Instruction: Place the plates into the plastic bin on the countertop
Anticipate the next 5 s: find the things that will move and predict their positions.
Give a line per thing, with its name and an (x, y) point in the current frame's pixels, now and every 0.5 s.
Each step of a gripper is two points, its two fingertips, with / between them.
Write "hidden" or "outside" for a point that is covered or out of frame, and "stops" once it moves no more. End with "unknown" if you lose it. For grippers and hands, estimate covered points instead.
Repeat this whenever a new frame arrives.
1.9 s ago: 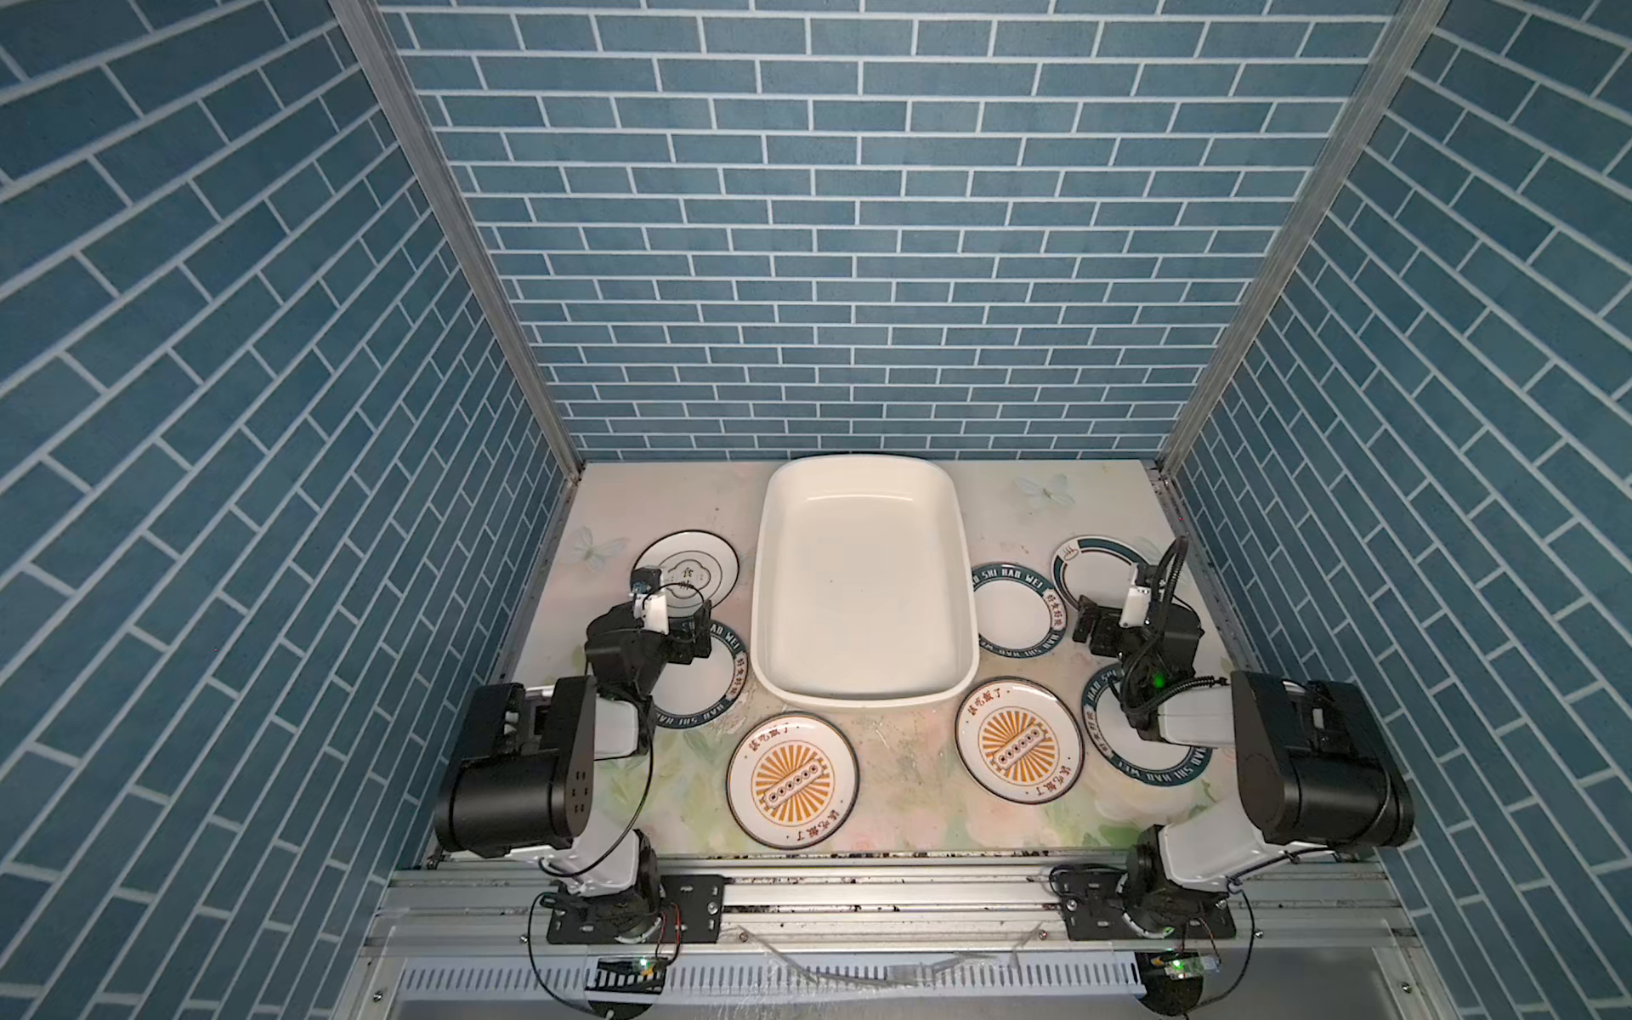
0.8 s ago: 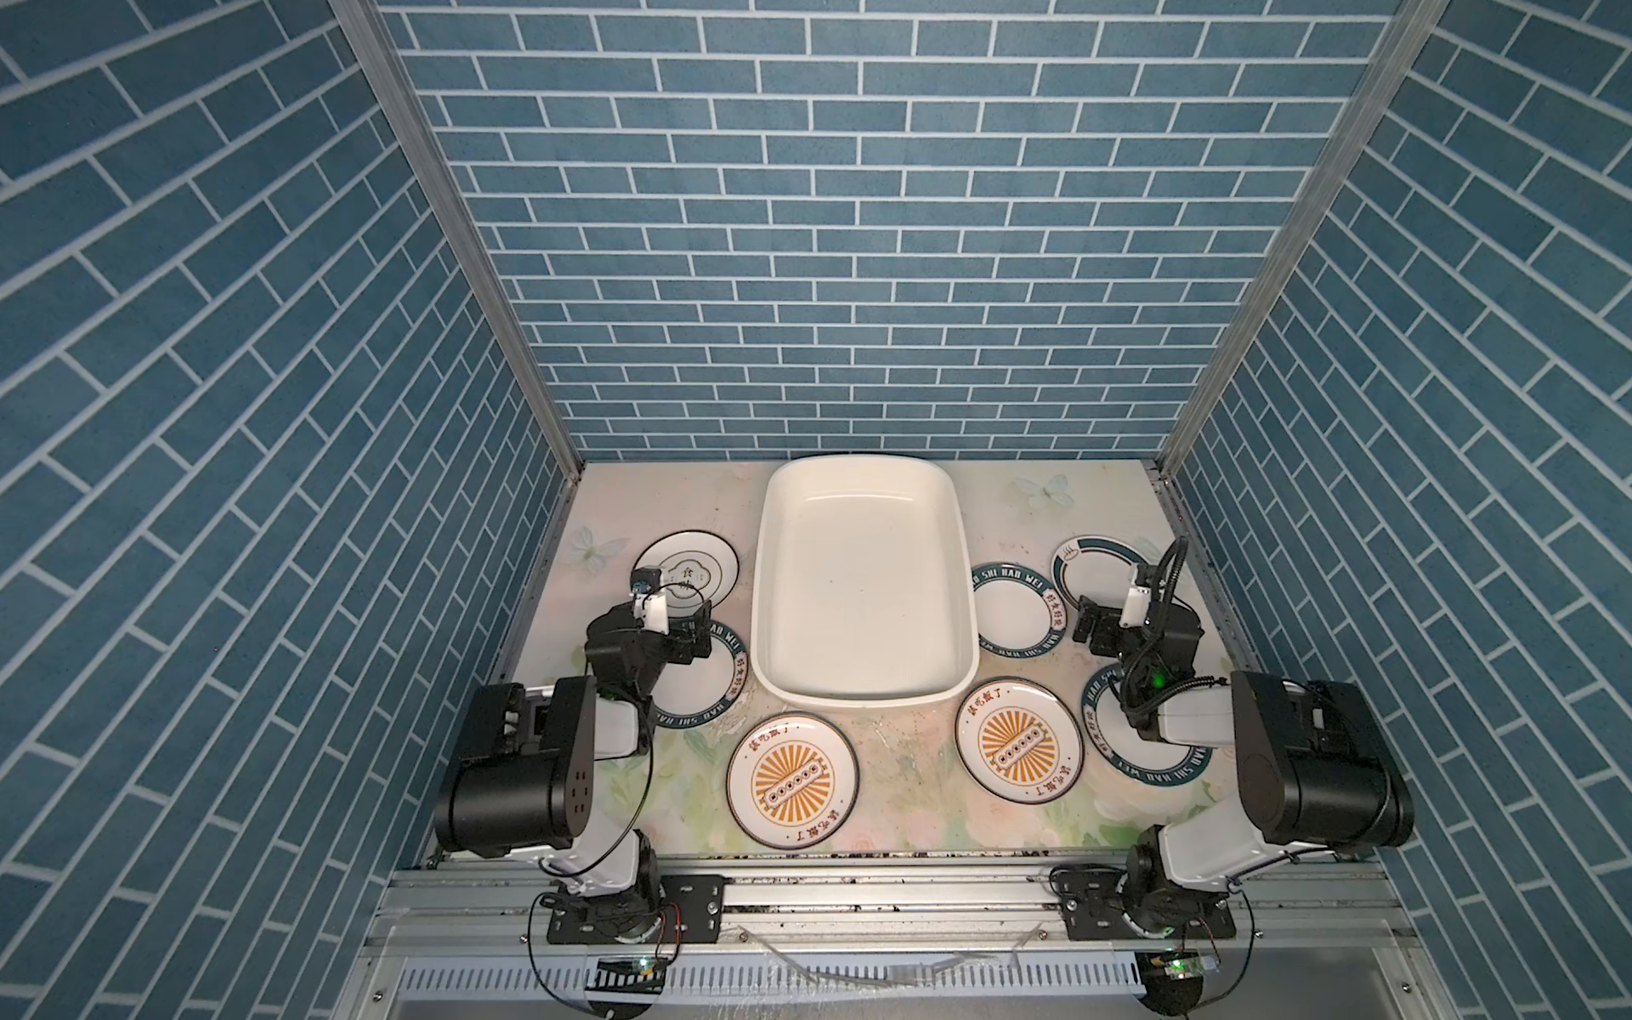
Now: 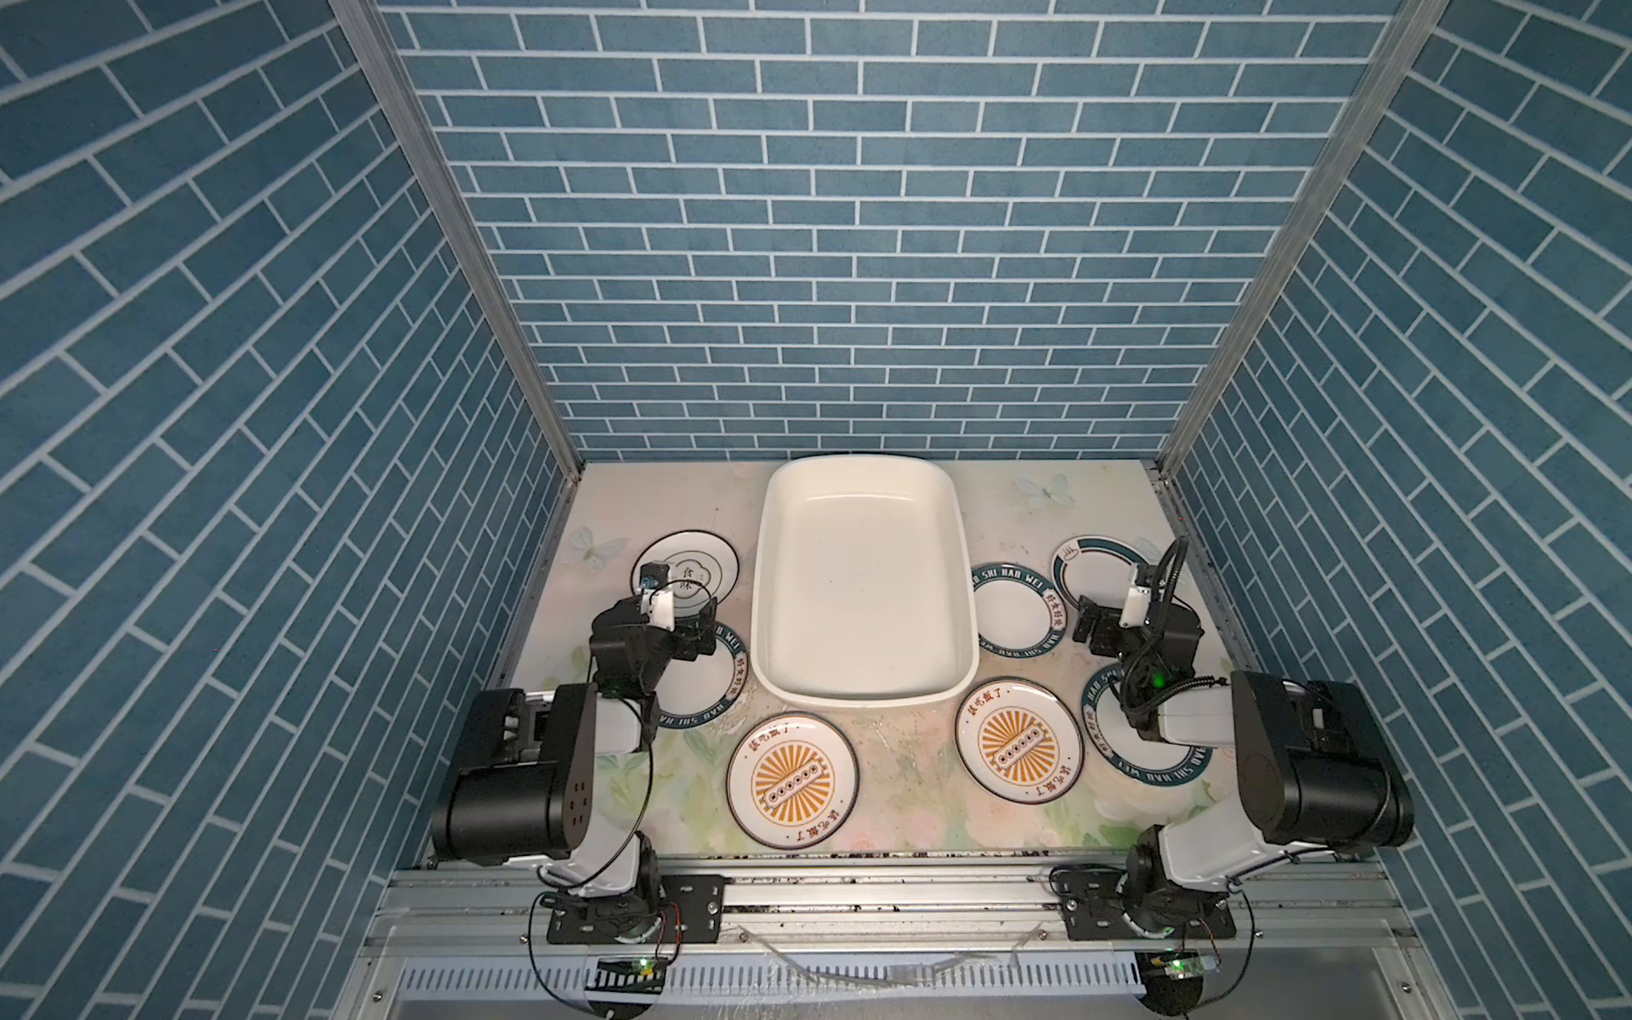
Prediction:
robot's left gripper: (655, 594)/(715, 602) (648, 571)/(711, 582) (646, 565)/(709, 583) (662, 554)/(722, 582) (676, 579)/(732, 602) (692, 577)/(743, 596) stops
robot's right gripper: (1083, 600)/(1142, 608) (1103, 596)/(1165, 608) (1115, 539)/(1173, 565) (1070, 592)/(1108, 619) (1054, 623)/(1080, 649) (1045, 628)/(1065, 650) (1042, 630)/(1057, 650) (1041, 621)/(1050, 636) stops

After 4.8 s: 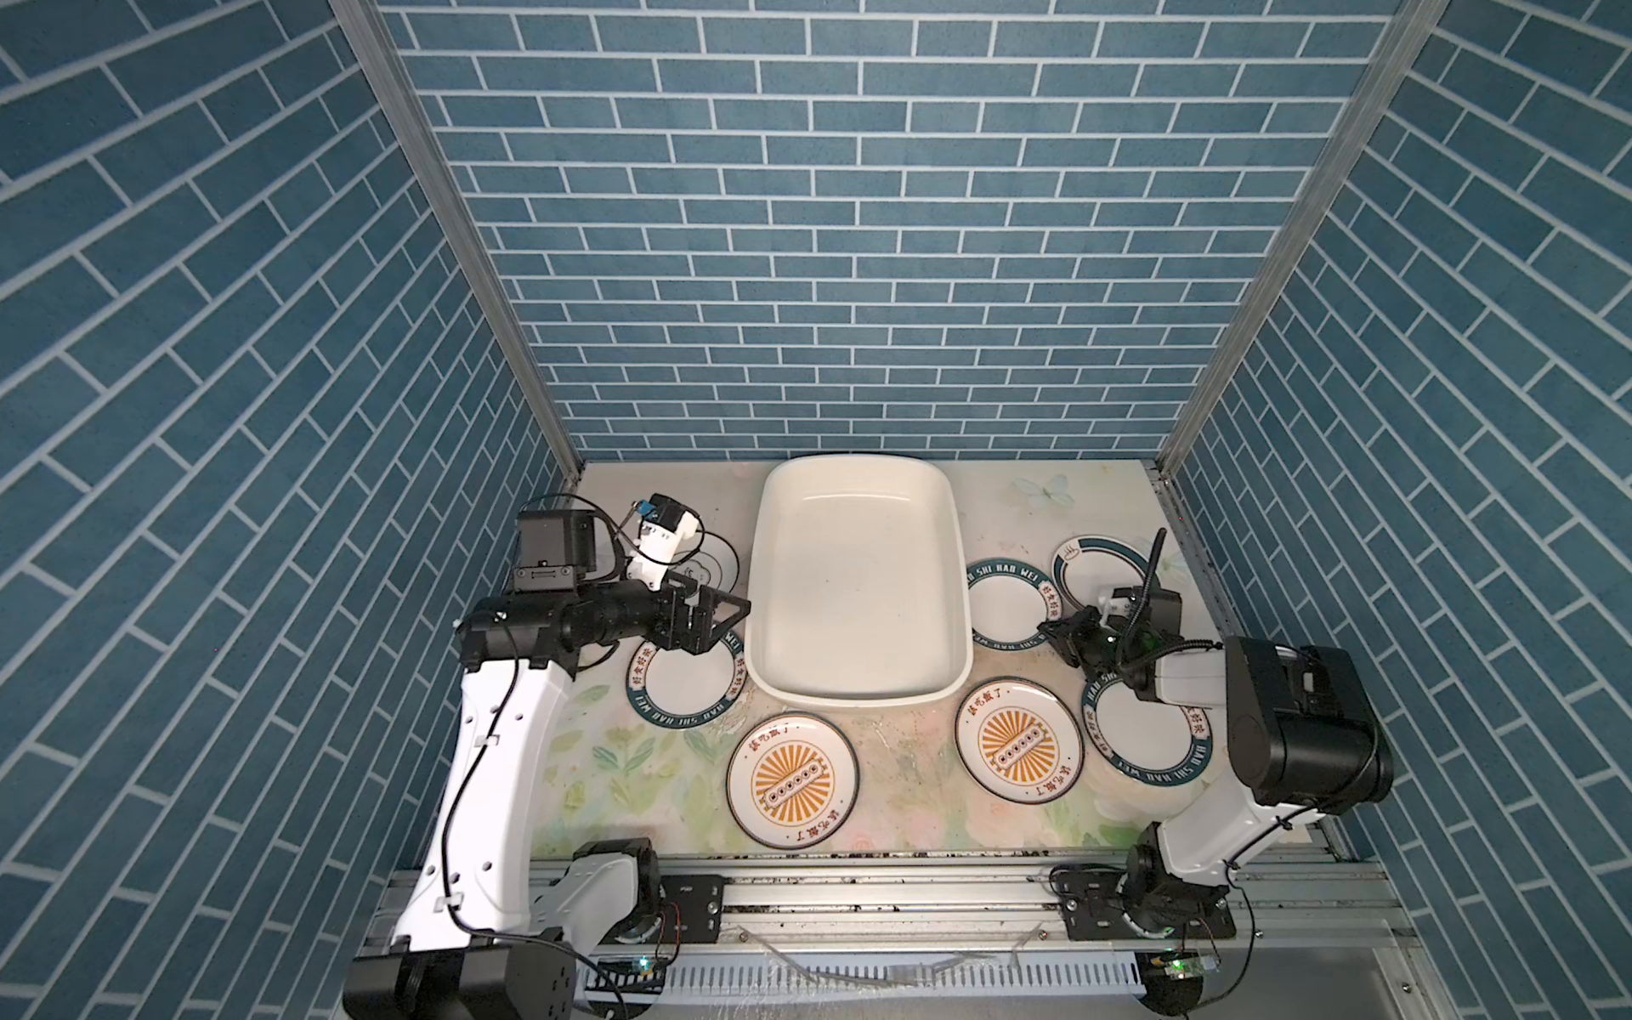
green-rimmed plate with lettering: (1007, 604) (1013, 594) (1021, 581) (1036, 545) (1024, 503) (956, 490) (870, 508) (843, 517) (835, 526) (832, 535) (831, 540)
robot's left gripper: (698, 586)/(748, 607) (695, 579)/(747, 602) (692, 578)/(745, 600) (674, 564)/(733, 588) (662, 558)/(725, 577) (663, 555)/(726, 573) (669, 554)/(731, 573) (677, 556)/(736, 575) (682, 555)/(739, 576) stops
robot's right gripper: (1039, 628)/(1040, 630) (1041, 630)/(1042, 631) (1056, 605)/(1057, 607) (1077, 566)/(1078, 568) (1086, 525)/(1087, 526) (987, 501)/(988, 502) (908, 516)/(909, 517) (877, 532)/(878, 533) (868, 536)/(869, 537) (867, 545)/(868, 546) (862, 546)/(865, 550)

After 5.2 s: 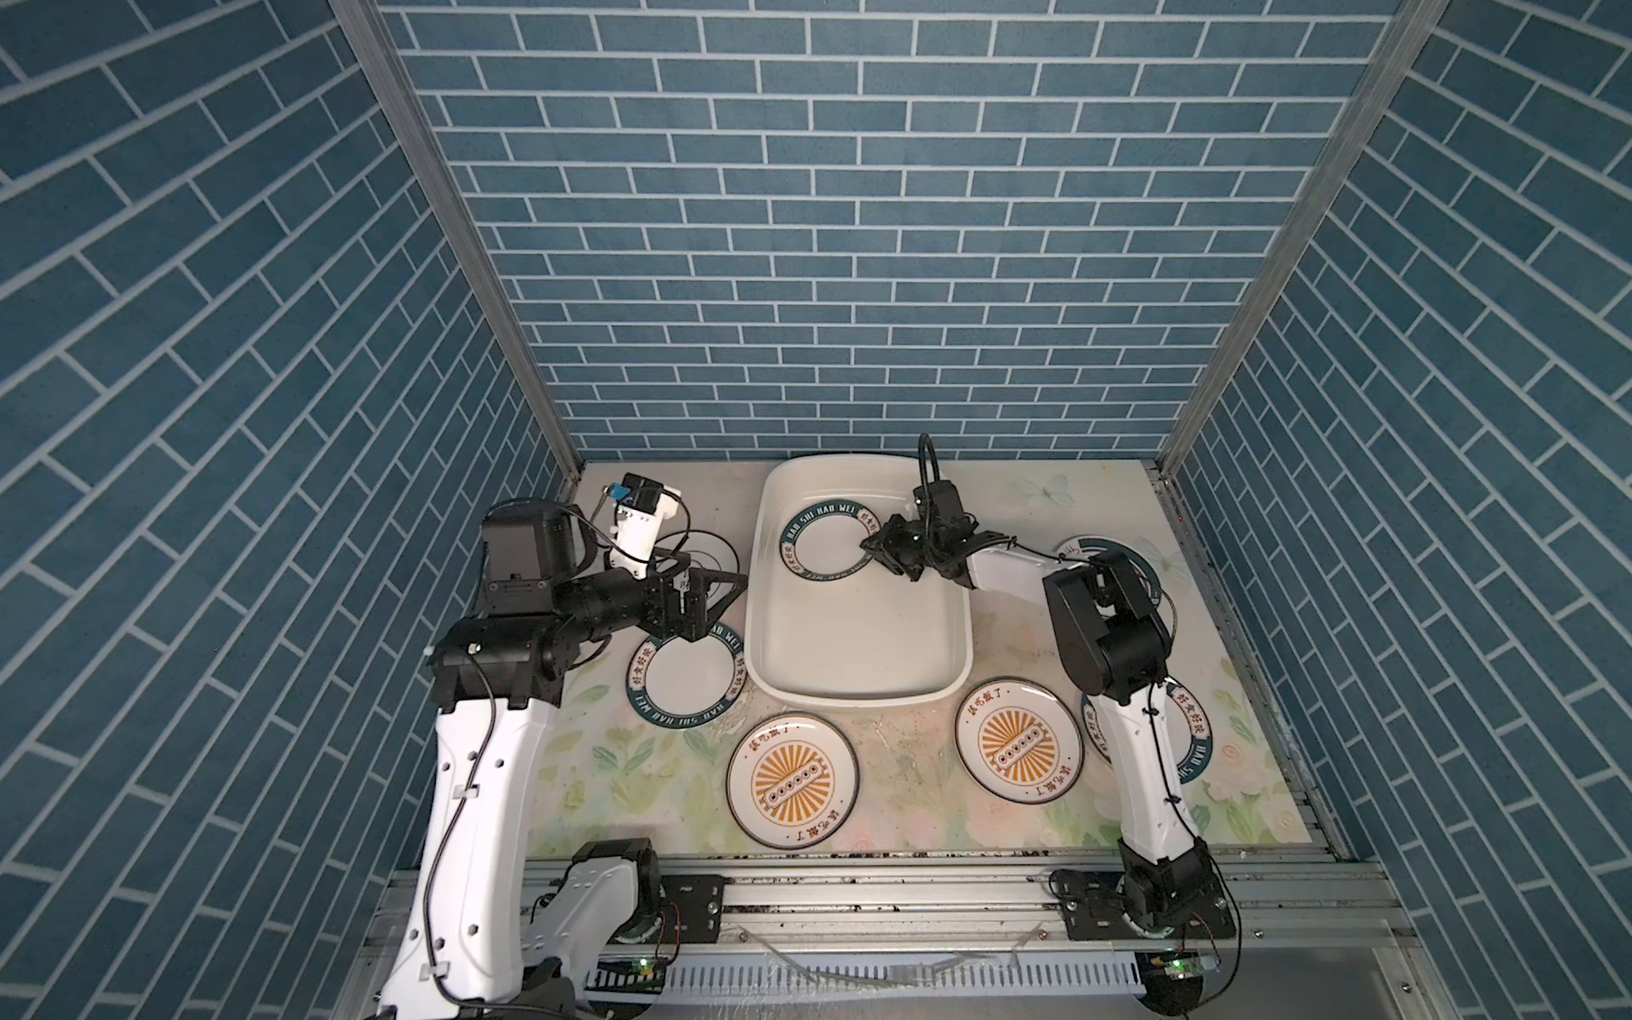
robot's right gripper: (860, 544)/(866, 550) (862, 542)/(871, 551) (866, 547)/(879, 558) (867, 531)/(881, 542) (875, 528)/(891, 537) (983, 494)/(1005, 505) (1117, 593)/(1137, 616) (1147, 604)/(1162, 630) (1144, 617)/(1154, 644) stops

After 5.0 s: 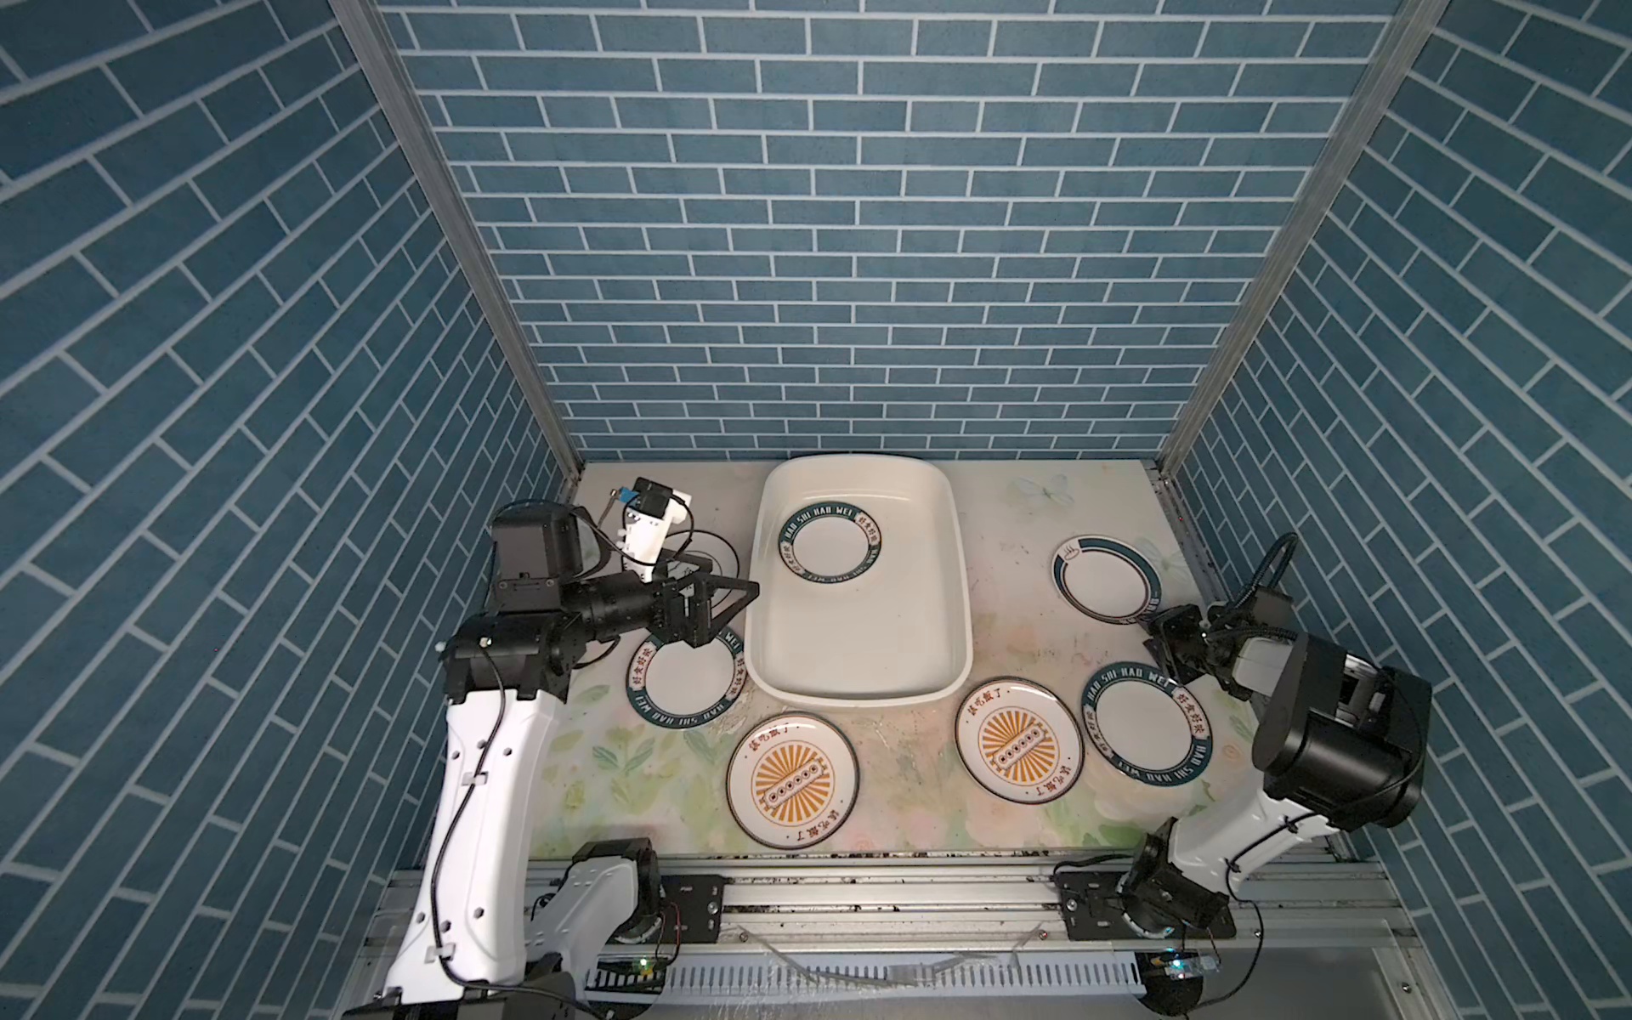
plate with green and red rings: (1107, 579) (1107, 579) (1107, 579) (1107, 579) (1107, 579) (1105, 576) (1108, 565) (1094, 543) (1054, 505) (991, 497) (924, 495)
robot's right gripper: (1140, 618)/(1147, 640) (1138, 614)/(1144, 634) (1138, 606)/(1143, 623) (1137, 608)/(1141, 619) (1137, 612)/(1139, 618) (1137, 606)/(1138, 608) (1144, 596)/(1145, 597) (1131, 573)/(1132, 574) (1099, 533)/(1100, 535) (1039, 514)/(1041, 515) (965, 505)/(966, 506)

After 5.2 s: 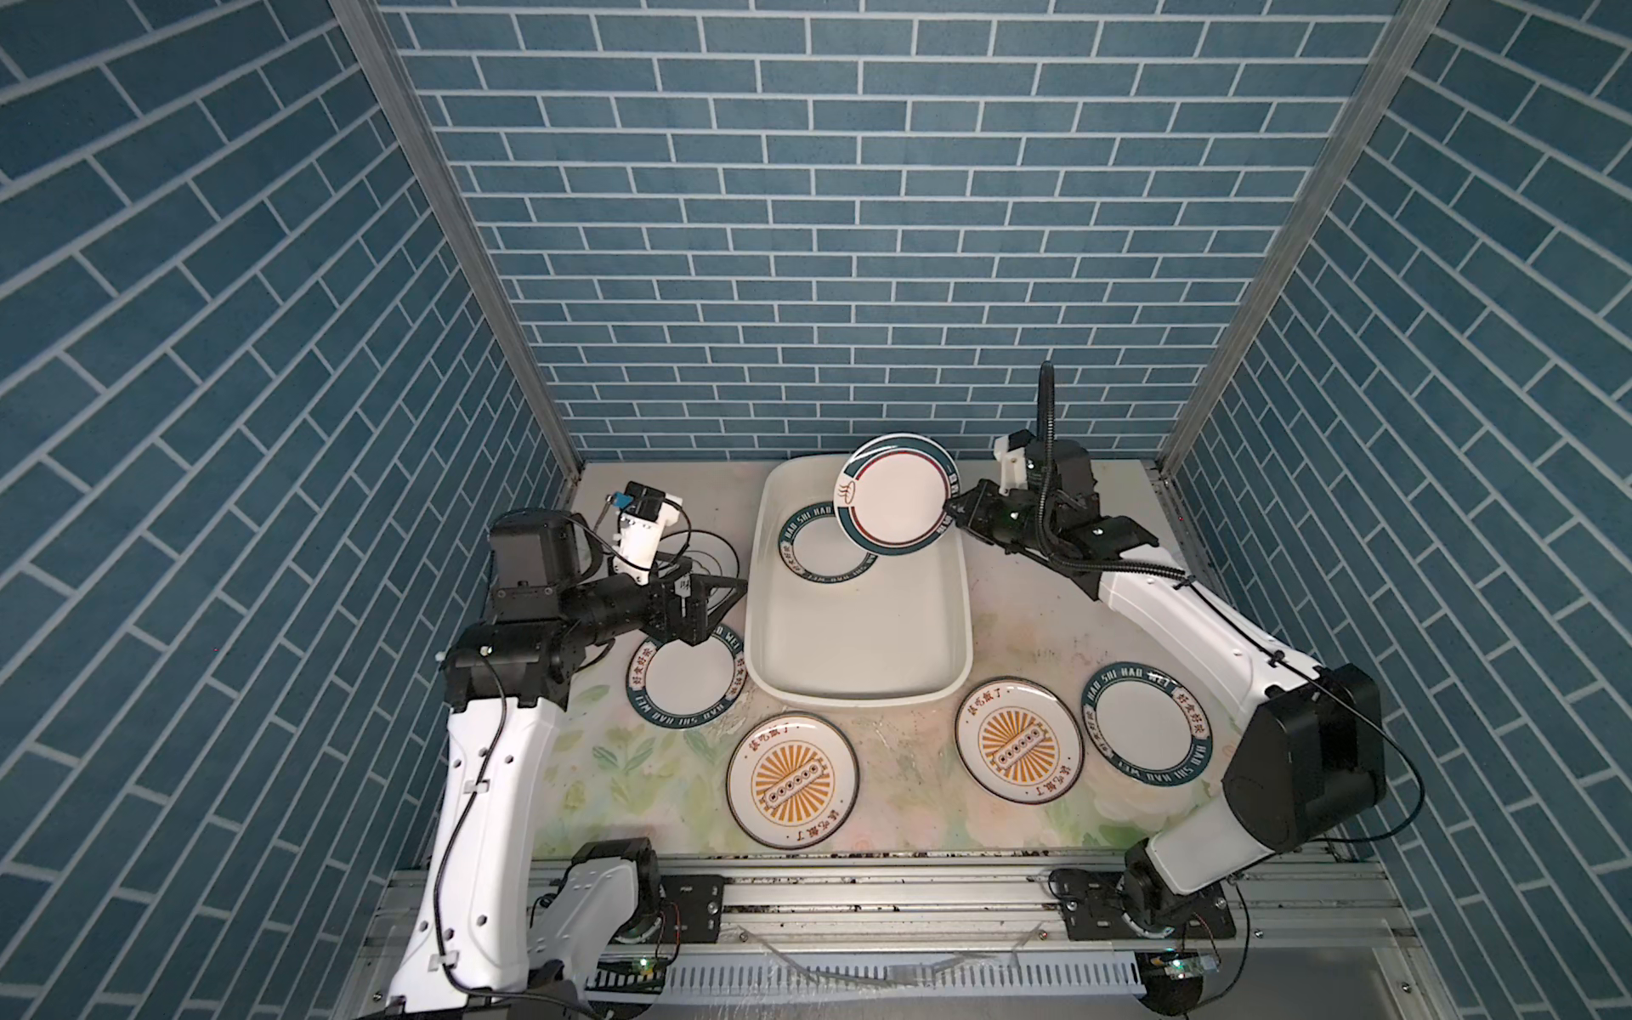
plate with green and red rings: (898, 495) (863, 503) (844, 505) (842, 507) (841, 513) (841, 515) (841, 518) (840, 520) (839, 523) stops
robot's right gripper: (947, 504)/(949, 505) (906, 509)/(908, 510) (890, 514)/(892, 514) (883, 510)/(885, 511) (883, 519)/(885, 519) (880, 523)/(882, 524) (881, 524)/(883, 525) (879, 532)/(880, 532) (878, 531)/(879, 532) stops

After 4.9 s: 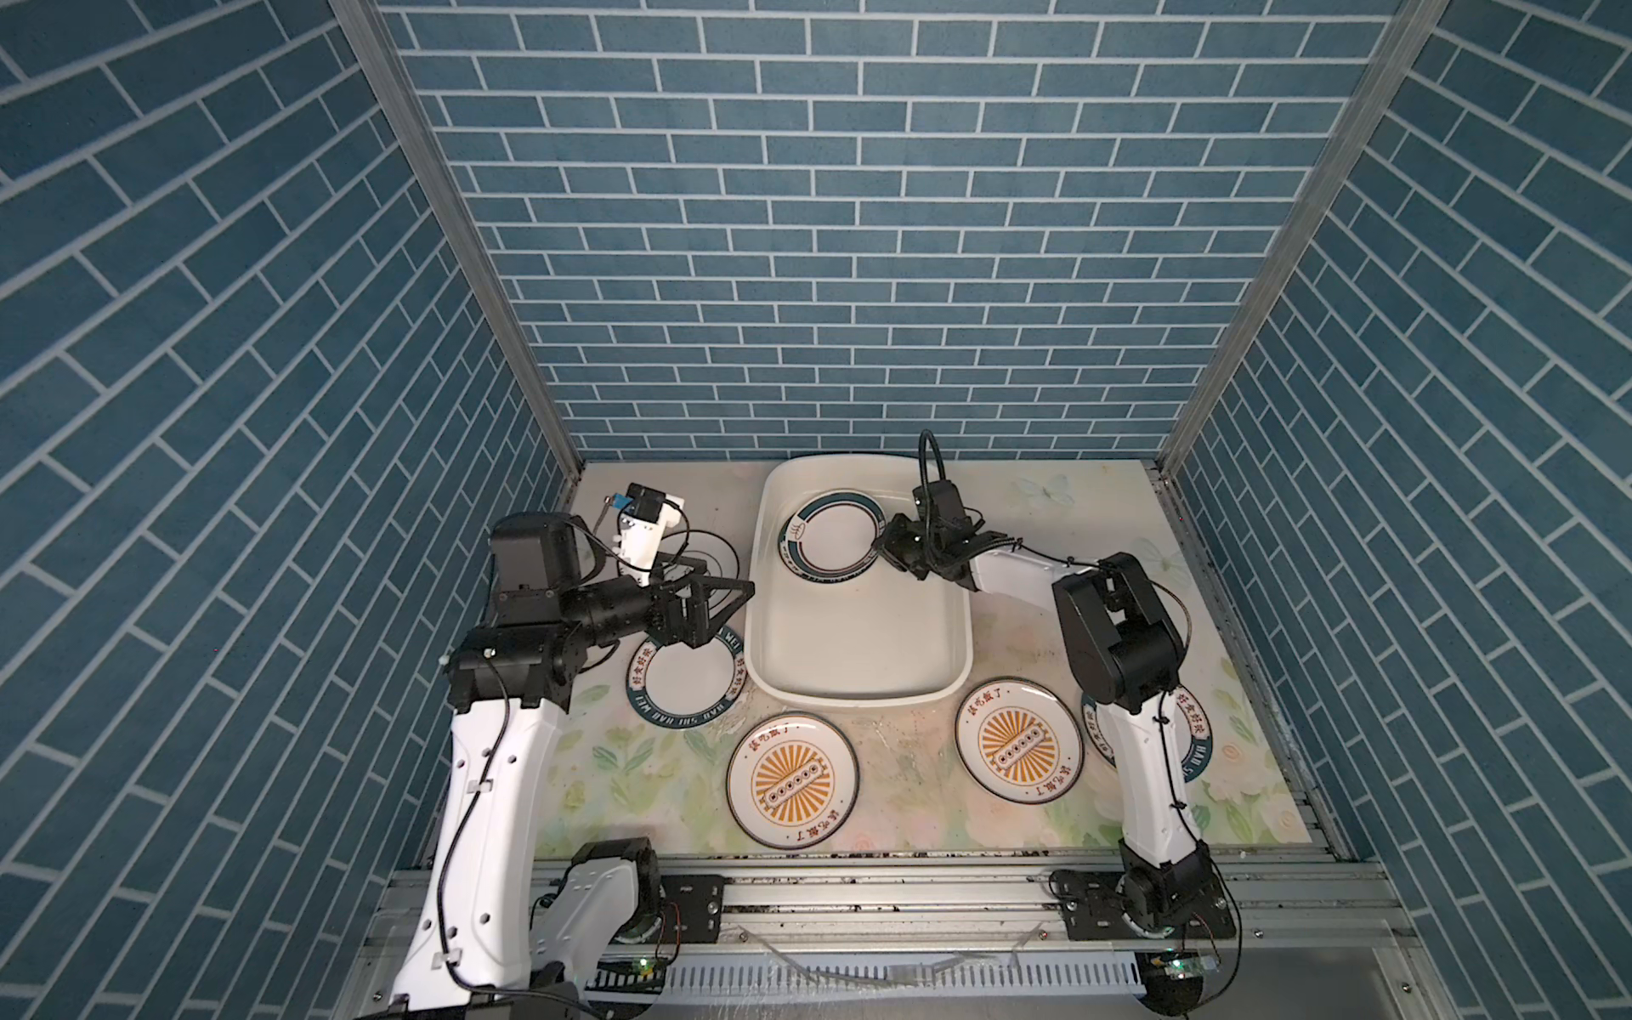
robot's right gripper: (873, 542)/(875, 544) (870, 542)/(876, 547) (870, 539)/(879, 546) (870, 542)/(879, 550) (870, 546)/(881, 555) (872, 536)/(884, 544) (916, 485)/(931, 490) (1036, 578)/(1067, 591) (1129, 652)/(1165, 685) (1172, 691)/(1207, 737) (1186, 717)/(1213, 768)

